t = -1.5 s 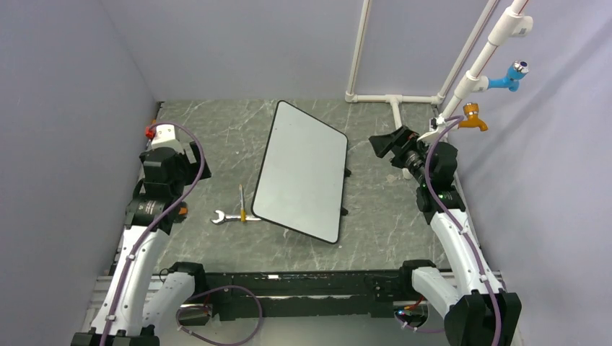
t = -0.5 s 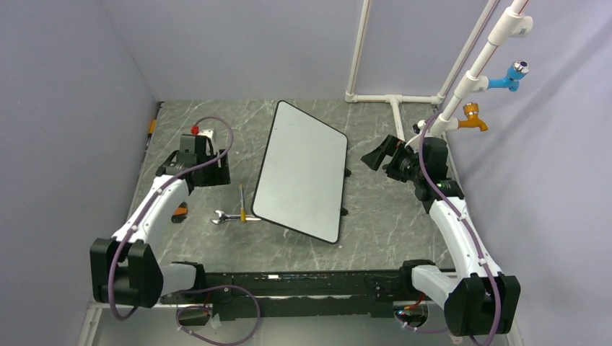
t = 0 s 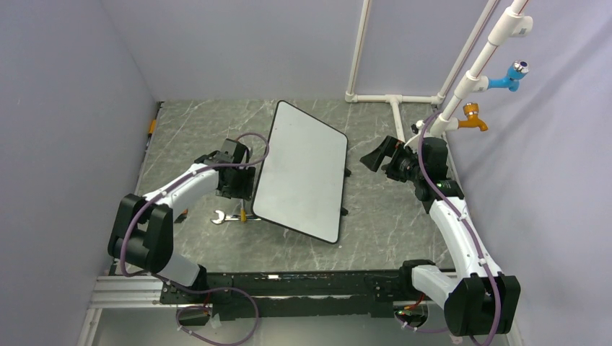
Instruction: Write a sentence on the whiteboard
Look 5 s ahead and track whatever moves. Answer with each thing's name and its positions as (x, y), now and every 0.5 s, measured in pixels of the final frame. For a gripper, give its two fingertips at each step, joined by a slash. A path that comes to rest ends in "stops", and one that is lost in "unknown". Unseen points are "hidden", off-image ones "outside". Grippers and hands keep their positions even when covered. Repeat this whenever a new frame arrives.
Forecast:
white marker pen: (242, 201) (242, 201) (242, 201) (242, 201) (240, 200) (238, 199) (236, 199) (232, 199) (229, 199) (242, 199) (271, 196)
yellow marker cap: (243, 216) (243, 216) (243, 216) (243, 215) (241, 214) (238, 213) (236, 212) (232, 213) (229, 214) (244, 211) (278, 199)
robot's left gripper: (232, 196)/(249, 198) (234, 201)/(249, 201) (231, 205)/(244, 203) (237, 208)/(246, 206) (240, 207)/(242, 207) (238, 207)/(239, 207) (235, 205)/(236, 205) (232, 204)/(234, 204) (229, 205)/(230, 205) (226, 204)/(227, 203) (242, 184)/(244, 184)
robot's right gripper: (362, 159)/(382, 166) (361, 160)/(381, 168) (357, 162)/(376, 170) (356, 163)/(374, 170) (353, 162)/(370, 171) (333, 136)/(334, 148) (340, 124)/(332, 142) (360, 124)/(349, 136) (365, 125)/(350, 136) (361, 134)/(358, 143) (336, 155)/(351, 159)

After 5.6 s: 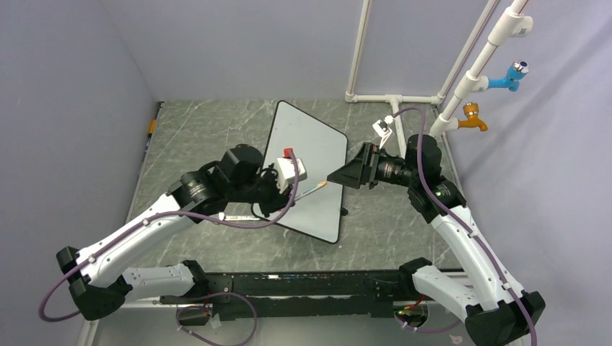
robot's left gripper: (294, 201)/(294, 202) (315, 194)/(315, 196) (319, 190)/(320, 192) (317, 188)/(318, 190) (315, 186)/(317, 190) (310, 176)/(316, 193) (311, 189)/(311, 190) (311, 190)/(311, 190) (310, 191)/(310, 191) (306, 191)/(306, 191) (302, 187)/(306, 199)
robot's right gripper: (328, 176)/(339, 175) (323, 183)/(329, 184) (320, 184)/(323, 185) (318, 183)/(321, 184) (318, 184)/(319, 185) (317, 184)/(318, 184) (317, 183)/(318, 183) (317, 184)/(318, 184) (312, 186)/(314, 186) stops

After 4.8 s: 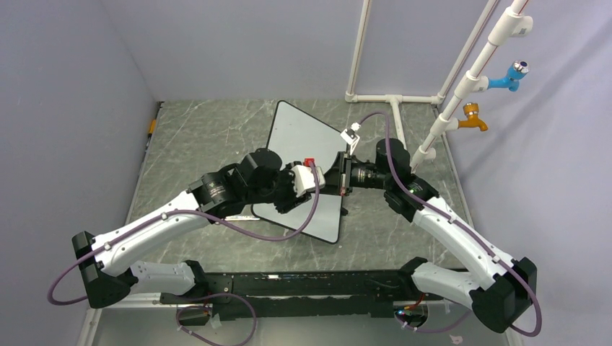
white marker pen: hidden hidden (339, 172) (348, 176) (355, 178) (358, 179) (363, 175) (384, 150) (406, 125) stops
yellow marker cap: hidden hidden hidden hidden hidden (232, 240) (242, 242) (250, 243) stops
robot's left gripper: (303, 185)/(307, 200) (303, 191)/(304, 195) (301, 189)/(302, 193) (282, 187)/(284, 190) (220, 203)/(223, 203) (214, 220)/(224, 216) (208, 211)/(225, 204) (251, 178)/(268, 182) (334, 185)/(342, 191) (349, 203)/(353, 206) (349, 207)/(352, 209)
robot's right gripper: (308, 188)/(309, 189) (310, 185)/(311, 184) (332, 172)/(333, 173) (347, 177)/(347, 177) (354, 177)/(356, 177) (357, 179)/(359, 179) (359, 178)/(361, 178) (382, 141)/(384, 142) (407, 117)/(409, 118) stops

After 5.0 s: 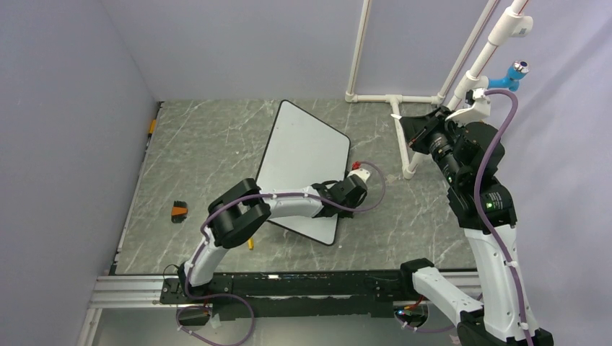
black-framed whiteboard: (303, 172) (295, 171) stops
white marker pen: (407, 121) (400, 125) (394, 128) (390, 136) (384, 143) (375, 150) (369, 153) (367, 154) (365, 155) (362, 156) (348, 163)
robot's left gripper: (349, 207)/(352, 209) (326, 216)/(329, 219) (306, 220)/(310, 224) (294, 200)/(312, 222) (239, 153)/(264, 165) (222, 137)/(243, 140) (238, 126)/(248, 127) (256, 140)/(260, 141) (259, 142)/(261, 142) (260, 144)/(262, 144) (265, 144)/(265, 144)
robot's right gripper: (404, 118)/(407, 119) (397, 122)/(399, 123) (391, 125)/(393, 126) (388, 134)/(390, 135) (382, 141)/(385, 142) (370, 148)/(372, 149) (363, 152)/(365, 152) (362, 152)/(364, 152) (359, 155)/(361, 155) (358, 155)/(360, 155) (347, 162)/(348, 162)

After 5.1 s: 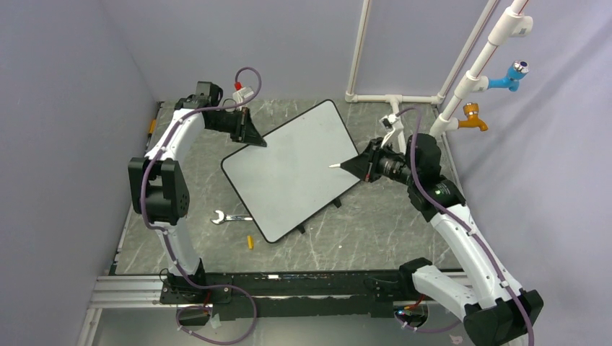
white marker pen: (346, 164) (317, 175) (291, 180) (275, 180) (270, 181) (267, 180) (263, 184) (265, 192) (268, 192) (273, 192) (283, 189)
robot's right gripper: (342, 164)/(344, 164) (307, 177)/(309, 176) (278, 184)/(279, 181) (264, 176)/(266, 174) (256, 175)/(258, 173) (253, 175)/(255, 173) (250, 182)/(252, 180) (257, 189)/(259, 187) (261, 188)/(263, 186) (267, 190)/(269, 187) (276, 187)/(278, 185)

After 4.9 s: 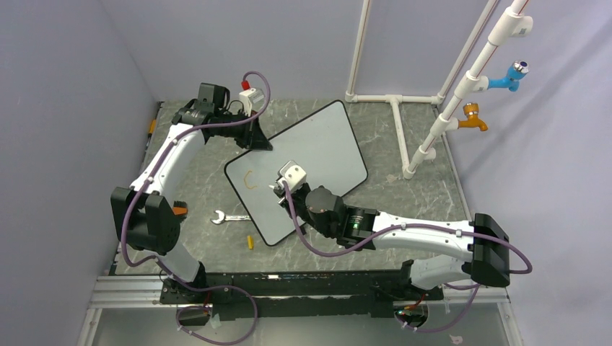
white marker pen: (282, 191) (281, 184) (276, 178) (272, 177) (271, 179) (274, 184) (277, 177) (275, 176) (282, 172) (283, 168) (281, 166)
robot's right gripper: (275, 189)/(277, 187) (272, 177)/(274, 175) (267, 173)/(269, 171) (263, 172)/(265, 170) (261, 176)/(263, 174) (267, 182)/(269, 181) (271, 172)/(274, 170) (266, 171)/(268, 169) (272, 172)/(275, 170) (277, 163)/(279, 161) (273, 162)/(275, 160)

